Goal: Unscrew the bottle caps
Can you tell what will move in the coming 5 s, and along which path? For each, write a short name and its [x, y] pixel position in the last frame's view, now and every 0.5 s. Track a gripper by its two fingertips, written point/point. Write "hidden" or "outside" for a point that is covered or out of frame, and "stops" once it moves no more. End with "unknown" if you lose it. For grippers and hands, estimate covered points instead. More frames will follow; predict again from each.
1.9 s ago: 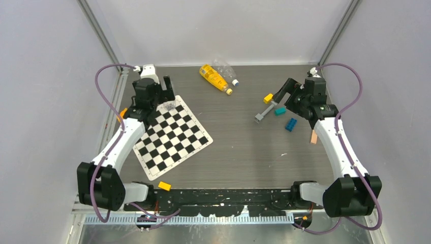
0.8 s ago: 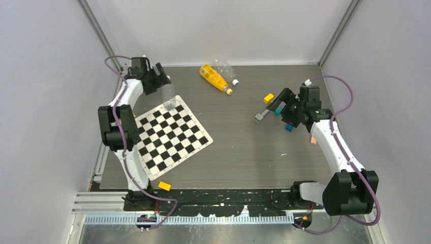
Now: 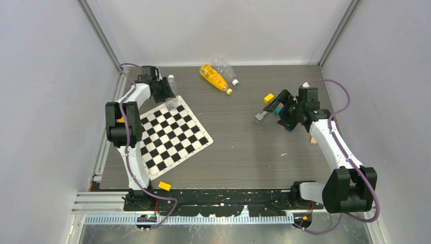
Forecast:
clear plastic bottle with white-blue cap: [172, 93] [180, 98] [203, 121] [216, 137] [215, 141] [216, 143] [216, 145] [216, 147] [215, 147] [215, 144] [213, 142]
robot's left gripper: [167, 100]/[175, 97] [173, 104]/[180, 102] [200, 126]/[207, 128] [206, 139]/[212, 144] [206, 142]/[211, 148] [204, 136]/[216, 151] [206, 125]/[220, 138] [217, 136]/[226, 149] [220, 141]/[224, 146] [216, 141]/[222, 149] [210, 136]/[215, 145]
robot's right gripper: [265, 109]/[278, 122] [264, 109]/[276, 121] [258, 111]/[267, 125] [232, 118]/[240, 128] [230, 125]/[233, 129] [230, 130]/[232, 133] [233, 127]/[236, 128] [234, 129]/[237, 130] [231, 129]/[234, 130] [234, 129]/[240, 131] [233, 133]/[237, 135]

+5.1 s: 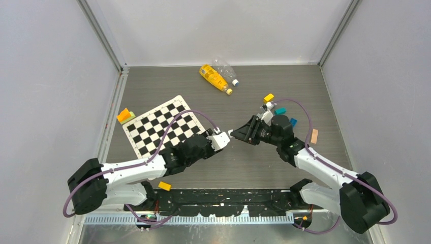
clear plastic bottle with white-blue cap: [213, 142] [212, 143] [211, 144] [210, 146] [209, 147] [208, 148] [208, 148] [208, 148] [208, 148] [208, 148] [209, 153]
robot's left gripper: [210, 136]/[216, 144] [209, 137]/[214, 146] [212, 138]/[217, 147] [211, 141]/[215, 149] [209, 143]/[214, 151] [208, 142]/[213, 151] [208, 142]/[213, 150] [208, 142]/[213, 150] [208, 142]/[213, 151] [209, 143]/[214, 151] [210, 146]/[214, 155]

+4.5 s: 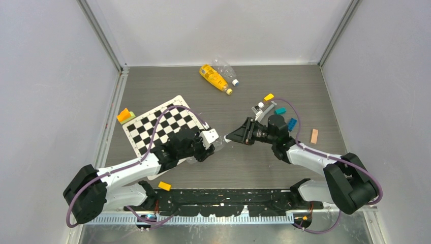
clear plastic bottle with white-blue cap: [208, 148] [209, 153] [211, 158] [212, 157] [211, 151] [209, 148] [209, 148] [210, 149] [210, 150] [209, 152] [210, 147]
robot's left gripper: [209, 143]/[214, 151] [211, 147]/[215, 155] [215, 158]/[216, 165] [216, 152]/[219, 160] [212, 144]/[216, 152] [210, 142]/[215, 151] [210, 142]/[215, 151] [210, 142]/[215, 150] [212, 142]/[215, 151] [212, 147]/[214, 154] [213, 142]/[216, 148]
robot's right gripper: [227, 136]/[229, 137] [228, 141]/[230, 142] [231, 151]/[232, 149] [232, 141]/[239, 138] [229, 136]/[237, 137] [227, 134]/[232, 135] [226, 134]/[230, 135] [227, 135]/[230, 136] [228, 137]/[231, 136] [225, 139]/[226, 135] [223, 129]/[229, 123]

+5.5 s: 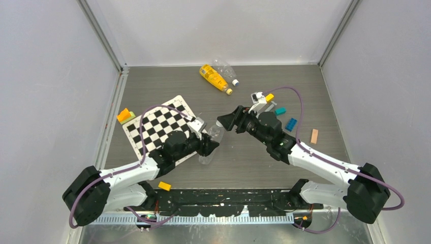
clear plastic bottle with white-blue cap: [211, 143] [212, 142] [213, 142] [214, 143] [215, 143] [211, 144] [212, 143] [217, 146] [218, 150] [216, 154] [207, 148]
robot's left gripper: [212, 137]/[218, 142] [212, 136]/[219, 141] [212, 137]/[219, 142] [221, 139]/[223, 145] [218, 138]/[222, 144] [214, 139]/[220, 145] [214, 137]/[220, 144] [221, 141]/[225, 147] [222, 146]/[224, 153] [215, 148]/[219, 157] [207, 142]/[211, 151]
robot's right gripper: [219, 117]/[229, 117] [215, 118]/[221, 118] [214, 118]/[219, 118] [216, 120]/[218, 117] [228, 117]/[236, 114] [220, 121]/[230, 121] [222, 121]/[226, 121] [223, 120]/[225, 118] [229, 116]/[232, 112] [235, 127]/[244, 128] [229, 143]/[236, 144]

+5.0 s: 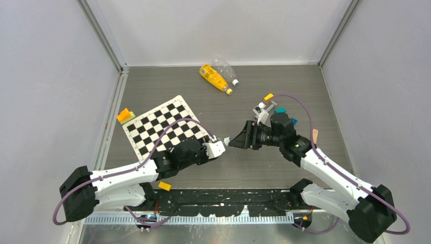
clear plastic bottle with white-blue cap: [207, 148] [206, 147] [205, 148] [205, 147] [207, 149] [211, 153] [211, 157] [212, 158] [211, 153] [208, 147] [207, 142]
robot's left gripper: [207, 142]/[211, 152] [207, 142]/[211, 151] [207, 142]/[211, 152] [207, 142]/[211, 152] [208, 143]/[212, 153] [214, 147]/[217, 158] [214, 152]/[216, 163] [214, 154]/[216, 164] [212, 150]/[215, 160] [205, 143]/[210, 152] [203, 135]/[210, 144]
robot's right gripper: [230, 143]/[237, 144] [225, 139]/[229, 140] [225, 140]/[229, 141] [226, 141]/[229, 141] [227, 143]/[230, 143] [233, 147]/[235, 144] [234, 153]/[235, 148] [234, 155]/[235, 148] [233, 152]/[237, 137] [238, 126]/[247, 123] [249, 114]/[261, 121]

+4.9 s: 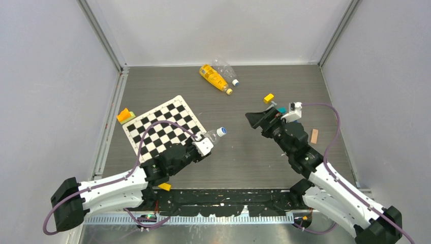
clear plastic bottle with white-blue cap: [207, 142] [206, 140] [206, 140] [207, 142] [205, 144] [205, 145] [204, 152] [204, 150] [201, 141] [202, 144] [202, 146]
robot's left gripper: [203, 136]/[210, 144] [203, 134]/[210, 142] [202, 135]/[209, 143] [203, 138]/[210, 146] [204, 138]/[210, 146] [203, 139]/[210, 147] [204, 146]/[210, 155] [205, 145]/[210, 153] [199, 137]/[206, 144] stops
robot's right gripper: [248, 114]/[259, 121] [243, 120]/[254, 126] [233, 122]/[238, 126] [223, 127]/[228, 130] [221, 130]/[227, 133] [220, 132]/[224, 133] [220, 140]/[223, 138] [220, 142]/[228, 138] [225, 127]/[233, 128] [220, 128]/[227, 131] [216, 129]/[219, 130]

